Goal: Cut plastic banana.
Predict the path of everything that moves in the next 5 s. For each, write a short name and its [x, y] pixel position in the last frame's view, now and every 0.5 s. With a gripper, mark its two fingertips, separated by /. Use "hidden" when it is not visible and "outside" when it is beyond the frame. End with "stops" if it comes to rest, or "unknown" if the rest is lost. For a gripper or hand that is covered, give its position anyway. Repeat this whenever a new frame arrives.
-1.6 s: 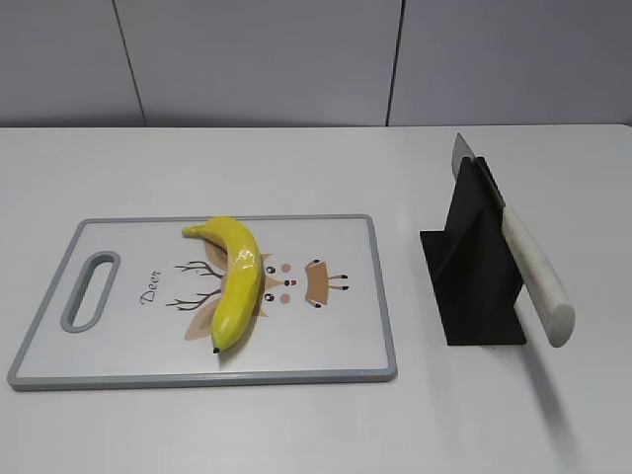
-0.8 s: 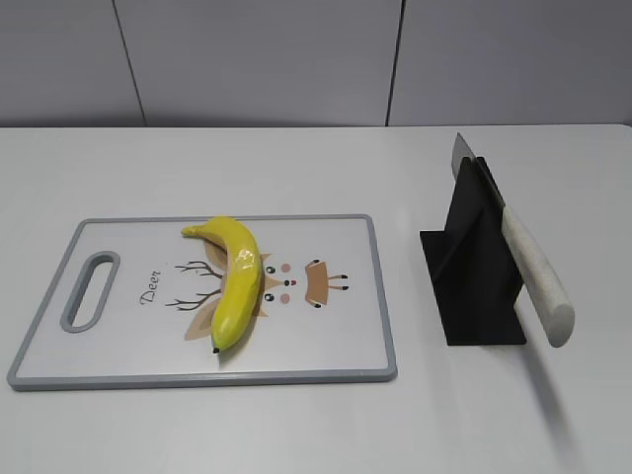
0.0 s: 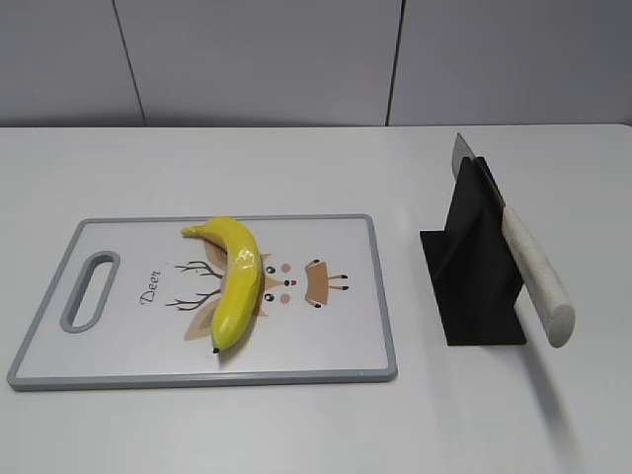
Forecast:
robot's right gripper: outside outside outside outside outside [556, 281]/[620, 278] [520, 271]/[584, 263] [511, 295]/[570, 285] [513, 303]/[561, 294] [528, 303]/[550, 302] [525, 300]/[547, 299]

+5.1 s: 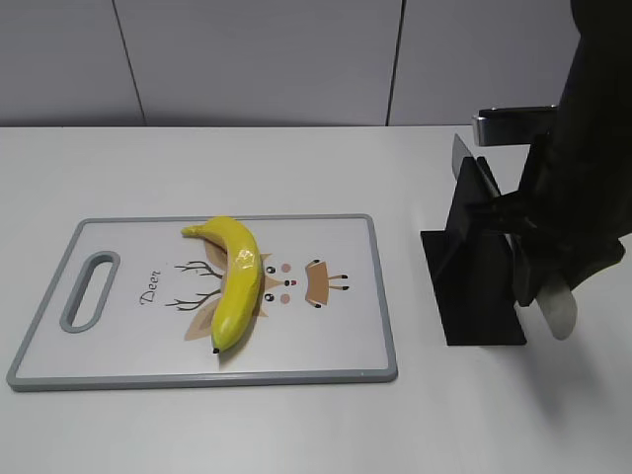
white-handled knife: [513, 232] [529, 212] [544, 192] [546, 140] [553, 16] hidden hidden [301, 2] [281, 42] [252, 120] [240, 151]
robot's left gripper: outside outside outside outside outside outside outside outside outside [54, 18]/[54, 82] [126, 96]/[118, 149]
robot's right gripper: [526, 294]/[548, 292] [543, 254]/[566, 253] [561, 218]/[584, 218] [569, 152]/[593, 153] [602, 22]/[627, 24] outside outside outside [399, 57]/[403, 43] [359, 133]/[359, 121] [340, 155]/[338, 144]

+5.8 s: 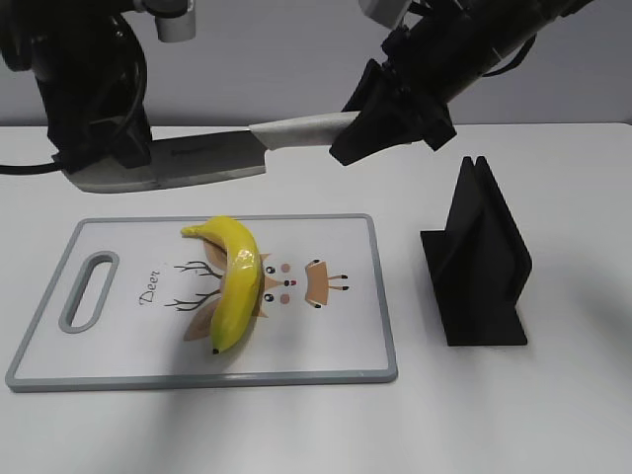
white-handled knife: [237, 151] [235, 152] [240, 163] [251, 186] [261, 216] [273, 244] [276, 245] [276, 235] [277, 215] [277, 209] [278, 203]
robot's left gripper: [142, 132]/[137, 159] [149, 155]/[146, 169] [157, 164]/[157, 164] [179, 185]/[179, 185] [194, 224]/[194, 224] [211, 264]/[211, 264] [211, 278]/[211, 278] [206, 273]/[206, 273] [198, 236]/[198, 236] [197, 204]/[196, 213] [198, 160]/[192, 210]
robot's right gripper: [339, 154]/[337, 143] [339, 154]/[337, 143] [355, 167]/[353, 156] [372, 181]/[371, 170] [375, 228]/[374, 218] [378, 262]/[376, 252] [378, 263]/[376, 253] [378, 258]/[376, 248] [382, 213]/[381, 202] stops

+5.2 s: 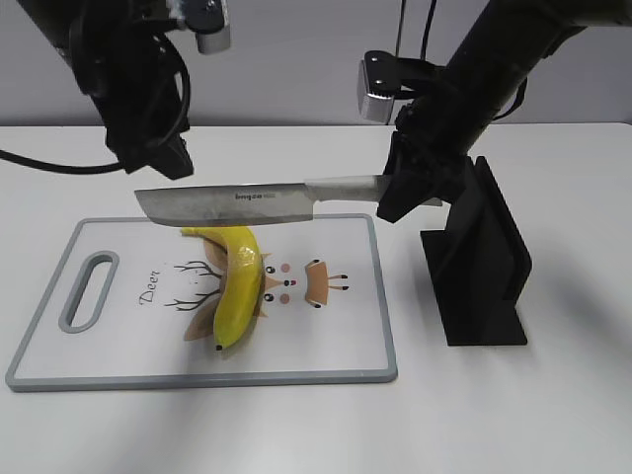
white-handled knife: [278, 200] [310, 160] [351, 112] [394, 93] [437, 75] [492, 97] [560, 147] [592, 177] [570, 195] [558, 158] [545, 168]
robot's left gripper: [183, 120]/[180, 174] [27, 13]/[71, 62] outside outside outside stops
robot's right gripper: [384, 213]/[383, 203] [399, 176]/[400, 167] [417, 141]/[426, 137] [449, 63]/[462, 63] [486, 76]/[501, 76] [542, 165]/[560, 164] outside outside [600, 298]/[620, 298] [597, 239]/[617, 240] [593, 244]/[615, 240]

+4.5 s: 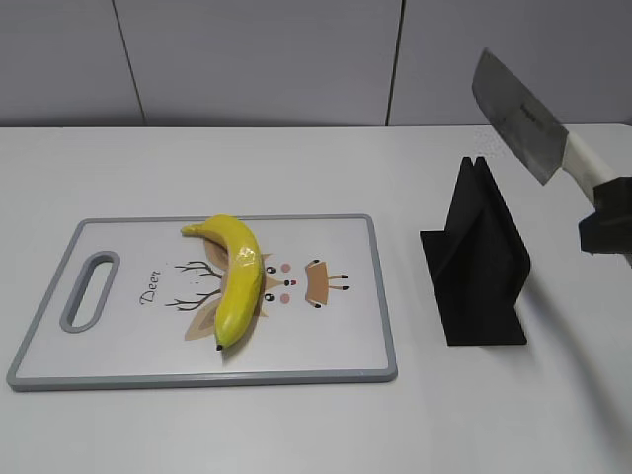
white-handled knife: [558, 156] [545, 169] [549, 188] [540, 214] [527, 245] [525, 231] [517, 244] stops
robot's right gripper: [596, 237]/[616, 238] [594, 244]/[616, 240] [571, 247]/[595, 245] [552, 269]/[574, 266] [535, 297]/[556, 295] [531, 281]/[553, 278] [475, 265]/[553, 255] [476, 177]/[559, 157] [470, 182]/[535, 128] outside outside

